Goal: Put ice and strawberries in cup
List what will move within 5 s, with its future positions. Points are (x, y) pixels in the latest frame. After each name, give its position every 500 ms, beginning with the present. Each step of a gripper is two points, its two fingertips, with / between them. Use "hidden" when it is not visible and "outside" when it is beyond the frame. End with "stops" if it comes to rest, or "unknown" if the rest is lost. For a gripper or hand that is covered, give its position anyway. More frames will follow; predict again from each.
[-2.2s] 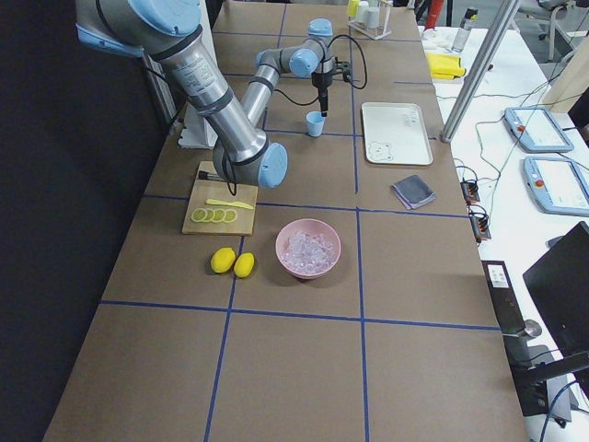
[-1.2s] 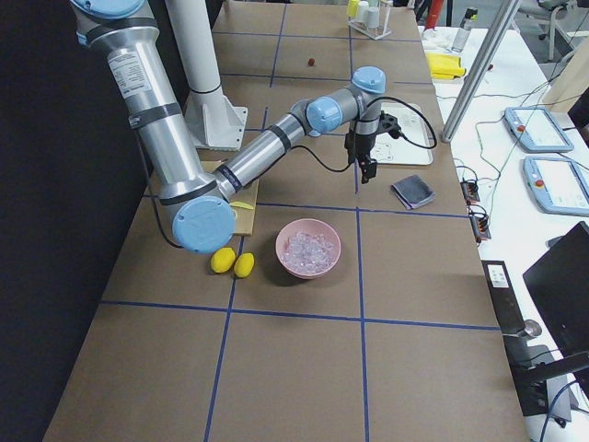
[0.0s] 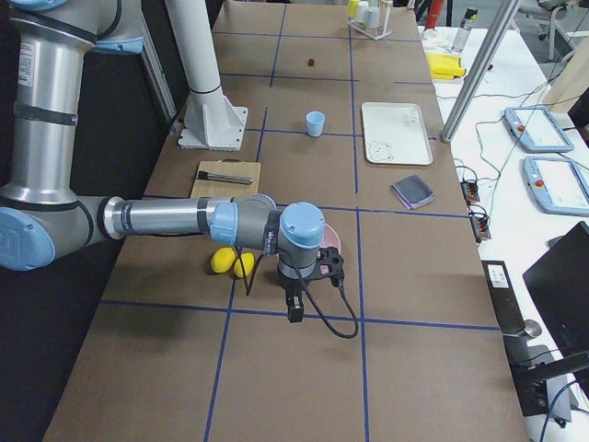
right gripper: outside outside outside (317, 38)/(317, 35) (315, 47)/(315, 44) (313, 56)/(313, 53) (311, 65)/(311, 61) (311, 65)/(311, 61) (311, 65)/(311, 62) (310, 61)/(310, 57) (308, 55)/(308, 52)

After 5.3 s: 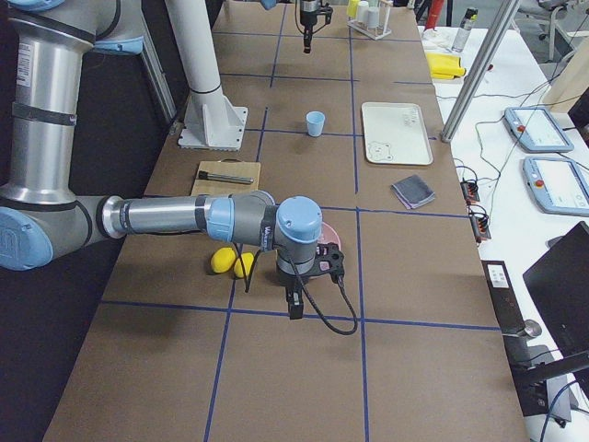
small red strawberry: (307, 50) (309, 68) (310, 86) (311, 98) (312, 103) (312, 108) (312, 111) hidden hidden hidden hidden
right gripper: (307, 52)/(307, 50) (309, 71)/(309, 67) (310, 89)/(311, 85) (311, 100)/(312, 97) (312, 106)/(312, 102) (312, 111)/(312, 107) (313, 103)/(313, 99) (316, 77)/(316, 73) (319, 50)/(319, 47) outside outside

